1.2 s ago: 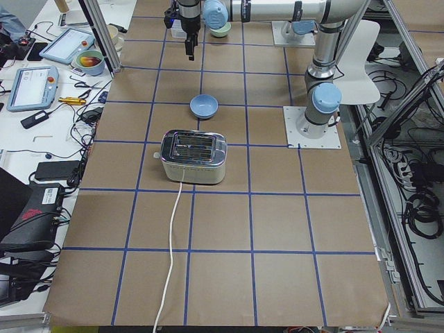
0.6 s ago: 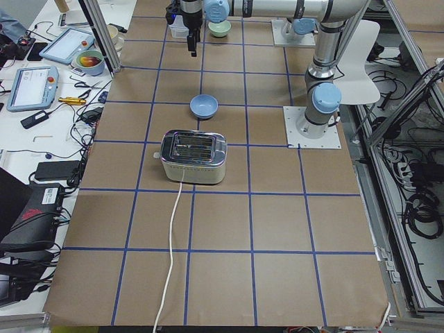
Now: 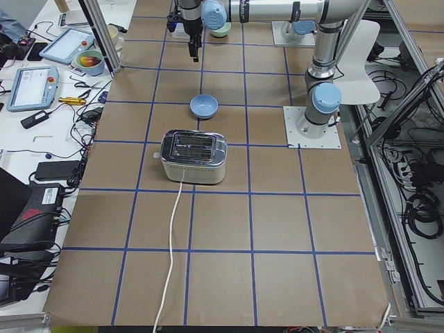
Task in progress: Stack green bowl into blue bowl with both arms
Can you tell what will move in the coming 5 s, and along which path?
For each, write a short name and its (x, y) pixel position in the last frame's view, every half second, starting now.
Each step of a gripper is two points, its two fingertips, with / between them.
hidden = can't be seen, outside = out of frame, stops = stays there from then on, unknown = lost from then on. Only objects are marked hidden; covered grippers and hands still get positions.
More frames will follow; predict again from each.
blue bowl: (204, 106) (204, 106) (204, 106) (203, 105) (200, 86) (198, 64) (199, 65) stops
green bowl: (219, 28) (219, 28) (219, 28) (219, 28) hidden hidden hidden hidden hidden (198, 45) (199, 50)
right gripper: (196, 62)/(195, 57) (200, 79)/(199, 74) (205, 96)/(204, 92) (204, 99)/(203, 96) (200, 80)/(200, 77) (198, 58)/(198, 55) (198, 59)/(199, 55) (199, 60)/(199, 55) (199, 58)/(199, 53) stops

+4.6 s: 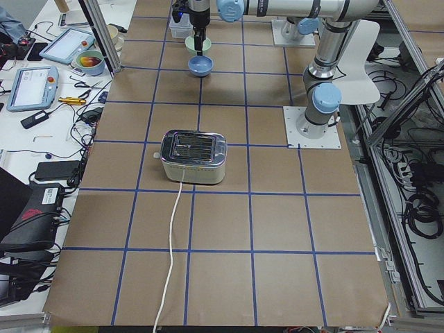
green bowl: (198, 45) (199, 52) (200, 58) (200, 60) stops
left gripper: (198, 40)/(198, 37) (199, 46)/(199, 44) (199, 51)/(199, 48) (199, 48)/(199, 45) stops

